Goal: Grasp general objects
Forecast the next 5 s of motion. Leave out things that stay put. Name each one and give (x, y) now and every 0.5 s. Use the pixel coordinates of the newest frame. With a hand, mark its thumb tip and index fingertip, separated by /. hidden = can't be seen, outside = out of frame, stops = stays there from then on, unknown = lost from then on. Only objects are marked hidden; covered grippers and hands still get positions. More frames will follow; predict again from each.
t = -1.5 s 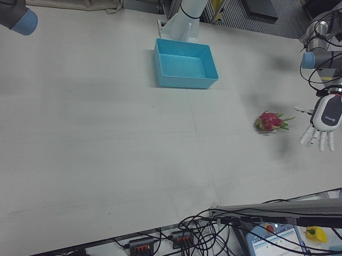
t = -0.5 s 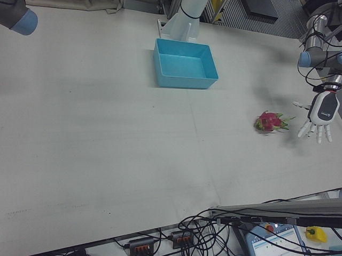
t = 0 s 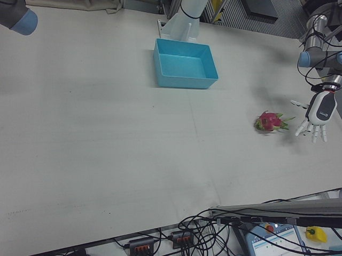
pink dragon fruit: (270, 122) (270, 122) (270, 122) (270, 122) (270, 122) (270, 122) (268, 118) (267, 116) stops
white five-fingered robot hand: (291, 101)/(296, 135) (285, 101)/(291, 136) (279, 102)/(285, 137) (274, 103)/(280, 138) (273, 102)/(278, 137) (272, 101)/(278, 135) (269, 98)/(272, 133) (267, 96)/(268, 131) (266, 96)/(267, 131) stops

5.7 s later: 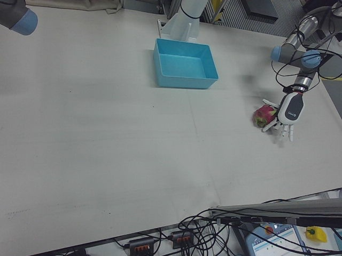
pink dragon fruit: (266, 116) (266, 115) (266, 113) (266, 110) (266, 107) (265, 101) (261, 84) (257, 67) (251, 55) (242, 50) (232, 44)
white five-fingered robot hand: (263, 100)/(263, 131) (263, 99)/(265, 128) (263, 98)/(266, 125) (264, 94)/(266, 122) (264, 91)/(266, 118) (264, 85)/(265, 112) (264, 67)/(259, 96) (263, 49)/(253, 80) (260, 38)/(245, 68) (251, 33)/(235, 64) (243, 27)/(225, 58)

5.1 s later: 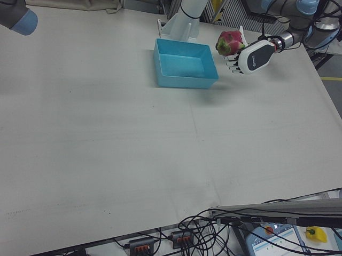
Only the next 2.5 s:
pink dragon fruit: (230, 43) (215, 50) (201, 56) (188, 62) (185, 65) (182, 67)
white five-fingered robot hand: (241, 26)/(223, 57) (234, 23)/(211, 51) (227, 21)/(200, 45) (221, 19)/(191, 41) outside outside

